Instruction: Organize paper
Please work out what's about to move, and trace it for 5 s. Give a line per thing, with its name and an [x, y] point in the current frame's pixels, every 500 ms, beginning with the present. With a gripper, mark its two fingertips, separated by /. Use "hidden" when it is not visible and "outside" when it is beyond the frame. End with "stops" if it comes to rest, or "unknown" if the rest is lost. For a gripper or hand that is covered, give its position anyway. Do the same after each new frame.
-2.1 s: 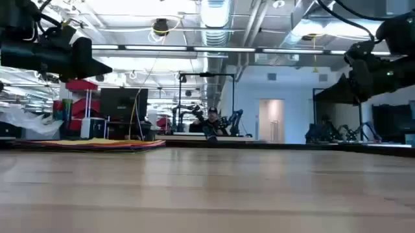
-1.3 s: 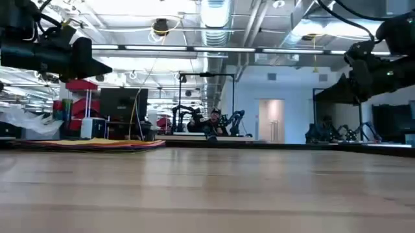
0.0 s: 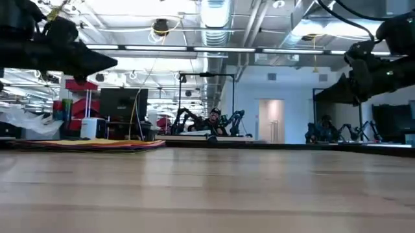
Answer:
yellow paper sheet: [97, 142] [97, 142] [97, 142] [97, 142] [97, 143] [99, 143] [163, 137] [196, 142] [230, 148] [263, 153] [263, 153]
left gripper: [117, 62]/[115, 63] [122, 95]/[123, 94] [125, 124]/[129, 121] [120, 138]/[128, 134] [116, 148]/[123, 143] [117, 148]/[121, 144] [175, 116]/[177, 115] [206, 118]/[209, 116] [237, 120]/[242, 116] [268, 122]/[274, 116] [261, 140]/[263, 138]

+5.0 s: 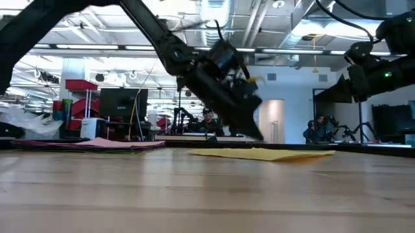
yellow paper sheet: [263, 153] [259, 155] [232, 159] [231, 159] [229, 160] [201, 164] [159, 166] [154, 166] [148, 168] [128, 169] [100, 168]
left gripper: [261, 140]/[263, 138] [255, 155]/[259, 153] [233, 148]/[236, 146] [217, 143]/[219, 141] [223, 147]/[227, 145] [198, 158]/[202, 156] [169, 140]/[173, 137] [175, 125]/[179, 122] [173, 152]/[178, 149] [147, 160]/[153, 157] [107, 151]/[114, 148]
right gripper: [313, 99]/[314, 97] [313, 100]/[314, 98] [313, 100]/[314, 98] [312, 87]/[311, 84] [306, 78]/[305, 75] [306, 77]/[304, 74] [309, 80]/[307, 77] stops

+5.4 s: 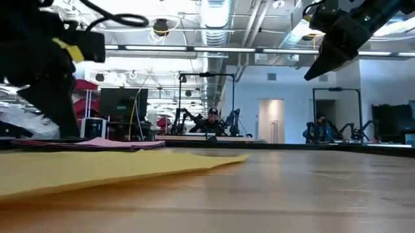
yellow paper sheet: [75, 168] [75, 172] [73, 178] [59, 174] [29, 166] [26, 165] [25, 164] [22, 163] [20, 161] stops
left gripper: [71, 142]/[78, 140] [66, 152]/[73, 148] [88, 137]/[94, 134] [77, 154]/[84, 151] [58, 150]/[64, 147] [82, 151]/[89, 148] [89, 157]/[95, 154] [80, 150]/[86, 147] [70, 144]/[76, 141] [84, 124]/[88, 122] [96, 135]/[102, 131]

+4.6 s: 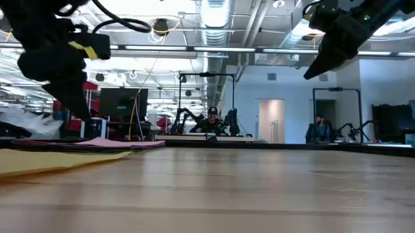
pink paper sheet: [96, 143] [96, 143] [96, 143] [110, 141] [166, 132] [205, 125] [218, 143] [220, 149] stops
left gripper: [87, 122]/[91, 119] [97, 137]/[104, 132] [92, 146]/[98, 140] [105, 142]/[109, 140] [156, 124]/[160, 121] [202, 110]/[206, 107] [223, 140]/[228, 137] [223, 140]/[236, 137] [219, 139]/[235, 135] [217, 145]/[227, 142] [214, 152]/[219, 149]

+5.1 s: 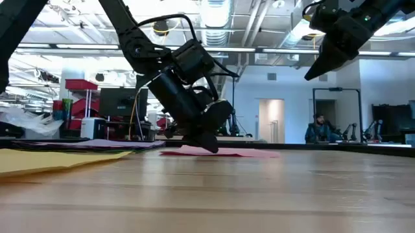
purple paper sheet: [97, 144] [97, 144] [97, 144] [97, 144] [97, 145] [101, 144] [106, 144] [114, 143] [123, 144] [125, 144] [135, 140]
left gripper: [214, 153]/[218, 150] [182, 122]/[185, 119] [128, 126]/[131, 123] [107, 141]/[112, 137] [109, 151]/[115, 145] [115, 150]/[121, 144] [122, 145]/[127, 141] [147, 127]/[151, 124] [181, 101]/[184, 97] [150, 119]/[156, 115] [153, 122]/[158, 119]

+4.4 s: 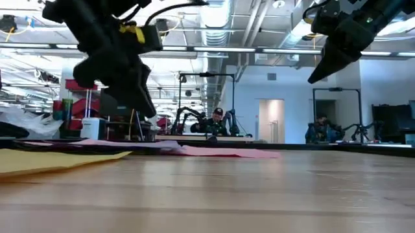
pink paper sheet: [219, 152] [219, 152] [219, 152] [221, 152] [227, 152] [233, 152] stops
purple paper sheet: [123, 144] [133, 141] [143, 137] [177, 133] [248, 128] [316, 125] [357, 132] [344, 157] stops
left gripper: [150, 118]/[156, 114] [152, 122]/[158, 118] [155, 125]/[160, 122] [182, 124]/[187, 121] [247, 114]/[251, 111] [308, 108]/[312, 104] [347, 114]/[352, 109] [337, 110]/[346, 102] [260, 126]/[263, 124] [248, 139]/[252, 137] [236, 153]/[240, 150]
right gripper: [311, 83]/[308, 81] [311, 83]/[308, 81] [311, 83]/[308, 81] [311, 83]/[308, 81] [311, 83]/[308, 81] [311, 83]/[308, 81] [311, 83]/[308, 81] [311, 83]/[308, 81] [318, 103]/[315, 100] [328, 129]/[325, 127] [338, 156]/[334, 153]

